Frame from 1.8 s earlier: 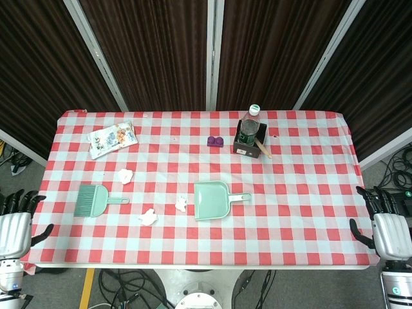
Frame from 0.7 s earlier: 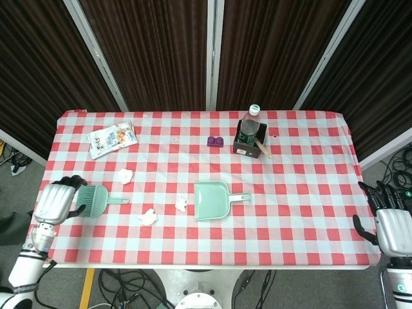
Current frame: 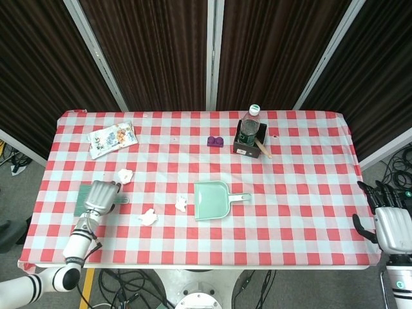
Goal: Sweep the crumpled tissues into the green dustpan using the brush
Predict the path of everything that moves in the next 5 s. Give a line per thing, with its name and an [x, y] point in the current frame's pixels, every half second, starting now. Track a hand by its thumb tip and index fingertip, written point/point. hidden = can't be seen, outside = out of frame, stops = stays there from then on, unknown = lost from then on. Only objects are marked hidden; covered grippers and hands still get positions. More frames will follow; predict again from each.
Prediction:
green hand brush: [98, 200] [98, 200] [98, 200] [100, 196] [102, 190] [108, 181] [108, 183] [107, 183] [106, 182] [114, 178] [133, 185]
crumpled white tissue: [126, 176] [126, 176] [126, 176] [126, 176] [126, 176] [126, 176] [126, 176] [126, 176] [126, 176] [126, 176] [139, 181]
left robot hand: [114, 205]/[120, 186] [117, 206]/[122, 188] [118, 205]/[123, 191] [118, 198]/[120, 184] [119, 189]/[120, 177] [124, 178]/[127, 167] [125, 180]/[127, 169] [124, 181]/[126, 170] [123, 181]/[126, 169] [130, 176]/[132, 165] [147, 184]/[149, 173]
right robot hand: [355, 215]/[359, 182] [355, 216]/[359, 183] [355, 216]/[360, 183] [331, 212]/[329, 183] [302, 208]/[293, 183] [257, 203]/[246, 183] [245, 205]/[235, 187] [241, 204]/[231, 187] [238, 202]/[229, 185] [239, 197]/[231, 180] [233, 197]/[225, 181]

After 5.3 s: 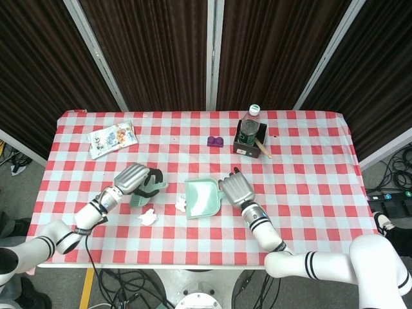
green hand brush: [146, 192] [144, 198] [141, 205] [156, 202] [173, 194] [161, 185] [173, 190] [180, 193] [164, 194] [167, 199] [184, 194]
green dustpan: [207, 198] [203, 199] [204, 199] [204, 199] [203, 199] [203, 195] [200, 195] [197, 197] [197, 199] [196, 199] [193, 199]
crumpled white tissue: [149, 185] [152, 187] [152, 188] [158, 187] [172, 185] [171, 184] [180, 188] [186, 191] stops
crumpled white tissue: [148, 218] [148, 218] [149, 218] [157, 216] [173, 211] [173, 211] [174, 213] [175, 213] [167, 210] [171, 209] [186, 208]
crumpled white tissue: [181, 204] [181, 204] [181, 205] [182, 204] [184, 203] [184, 201] [183, 203] [187, 206] [187, 206] [188, 206] [197, 203]
left robot hand: [158, 191]/[160, 180] [155, 196]/[157, 184] [151, 200]/[151, 189] [167, 198]/[166, 187] [183, 190]/[181, 178] [169, 180]/[167, 169] [181, 183]/[179, 173] [186, 187]/[184, 176] [170, 187]/[167, 176] [174, 193]/[171, 182] [190, 188]/[188, 178]
right robot hand: [227, 198]/[220, 183] [223, 197]/[215, 183] [223, 197]/[215, 182] [224, 197]/[216, 183] [223, 197]/[215, 182] [224, 195]/[216, 179] [220, 195]/[213, 179] [217, 196]/[209, 181] [217, 197]/[209, 181] stops

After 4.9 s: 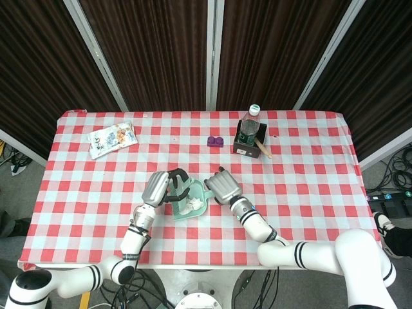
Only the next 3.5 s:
green hand brush: [182, 194] [189, 191] [187, 190] [168, 182] [129, 181] [119, 187] [127, 191] [127, 191]
left robot hand: [189, 189]/[186, 178] [197, 185]/[194, 175] [194, 184]/[191, 174] [175, 179]/[172, 168] [142, 181]/[142, 170] [131, 187]/[133, 170] [106, 192]/[106, 166] [65, 196]/[62, 169]
right robot hand: [216, 199]/[205, 182] [216, 198]/[207, 180] [218, 198]/[208, 179] [227, 190]/[213, 166] [254, 189]/[241, 162] [276, 191]/[264, 163] [303, 197]/[297, 165] [335, 203]/[337, 168]

